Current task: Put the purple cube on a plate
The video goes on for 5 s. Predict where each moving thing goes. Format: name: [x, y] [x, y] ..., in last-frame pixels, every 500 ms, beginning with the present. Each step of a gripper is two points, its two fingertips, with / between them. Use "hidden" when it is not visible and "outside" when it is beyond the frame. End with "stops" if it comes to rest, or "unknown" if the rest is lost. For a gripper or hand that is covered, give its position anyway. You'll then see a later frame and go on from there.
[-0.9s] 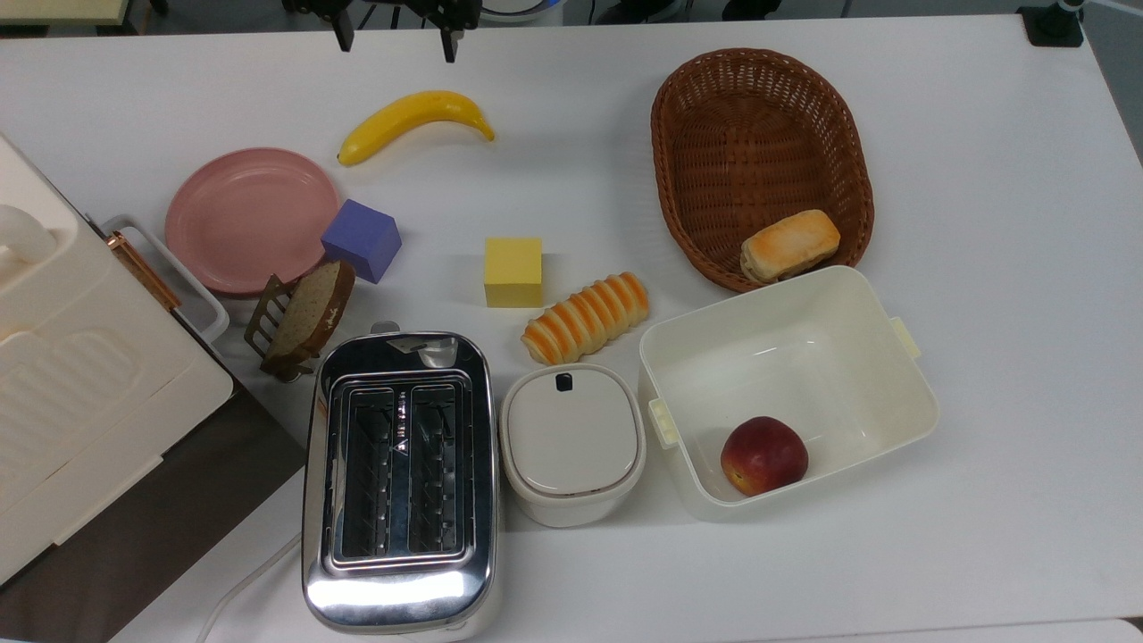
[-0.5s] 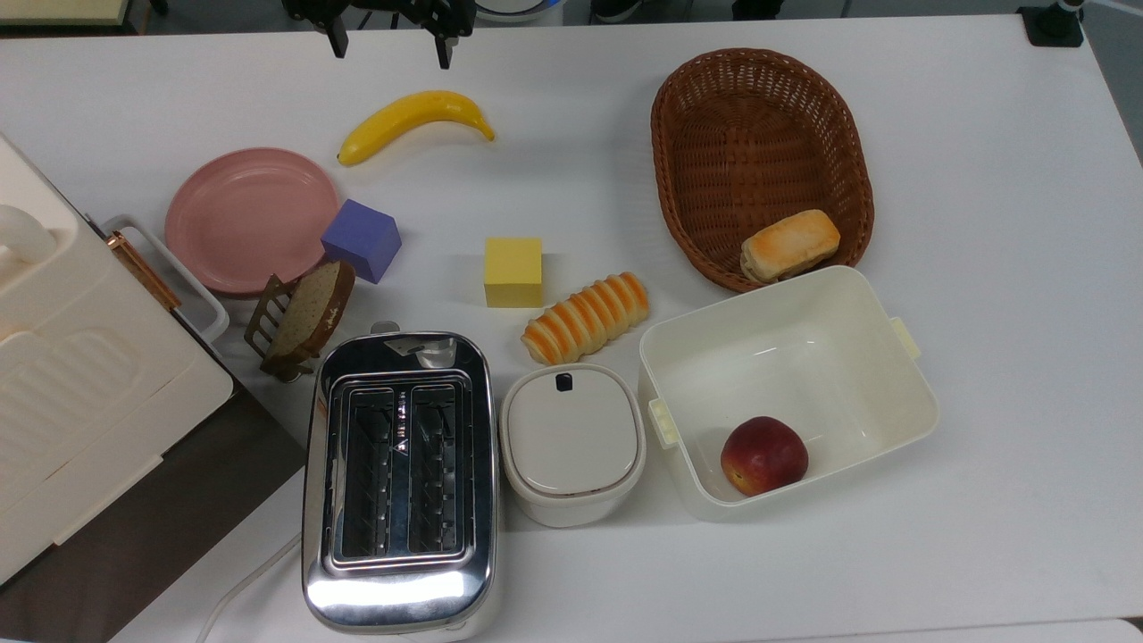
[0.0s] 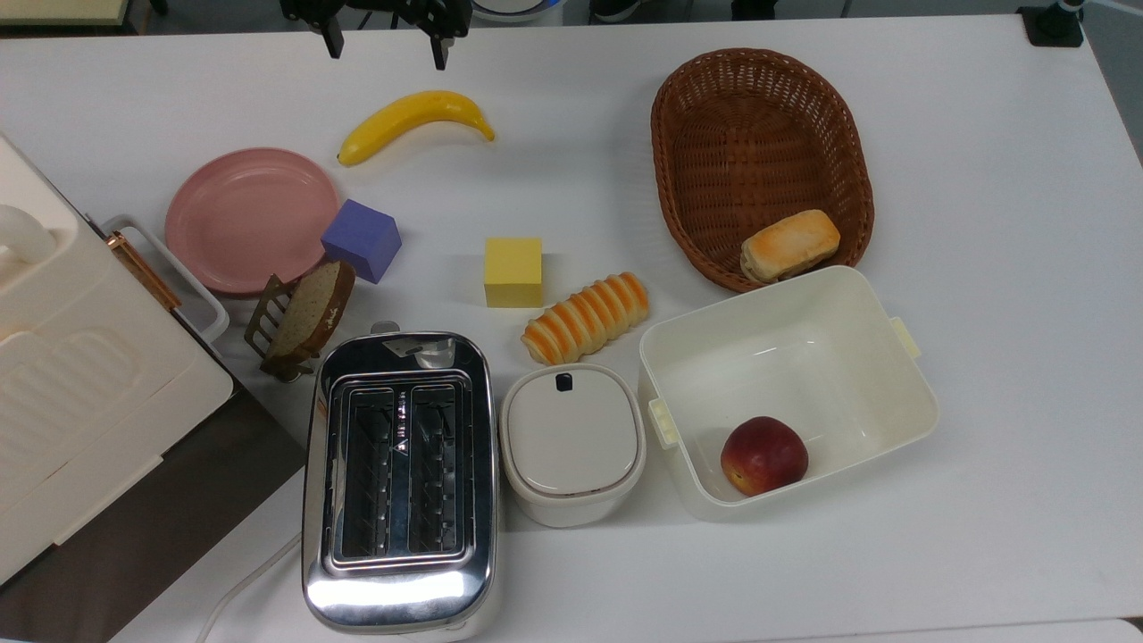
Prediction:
gripper: [341, 50]/[436, 60] [341, 50]/[435, 60] [340, 50]/[435, 60] [339, 49]/[434, 59] [340, 47]/[435, 58] [328, 46]/[422, 58] [289, 98]/[377, 115] [304, 158]/[384, 177] [315, 189]/[390, 209] [317, 211]/[389, 232] [320, 225]/[389, 245]

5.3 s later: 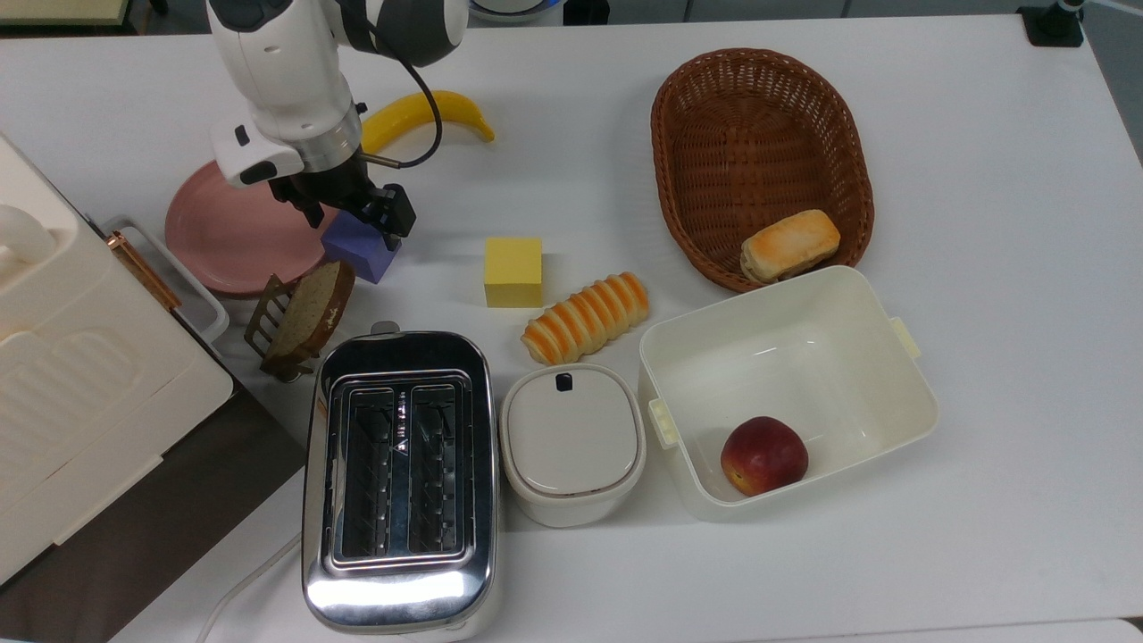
purple cube: [361, 241] [359, 241] [353, 243] [320, 223] [265, 182] [249, 182] [240, 192] [238, 208] stops
gripper: [321, 227]/[390, 247] [328, 236]/[379, 250] [332, 242]/[371, 253] [303, 225]/[346, 238] [237, 166]/[278, 183] [223, 171]/[260, 189] [216, 182]/[252, 200] [199, 180]/[254, 208] [191, 175]/[256, 208] [273, 122]/[357, 148] [448, 119]/[541, 129]

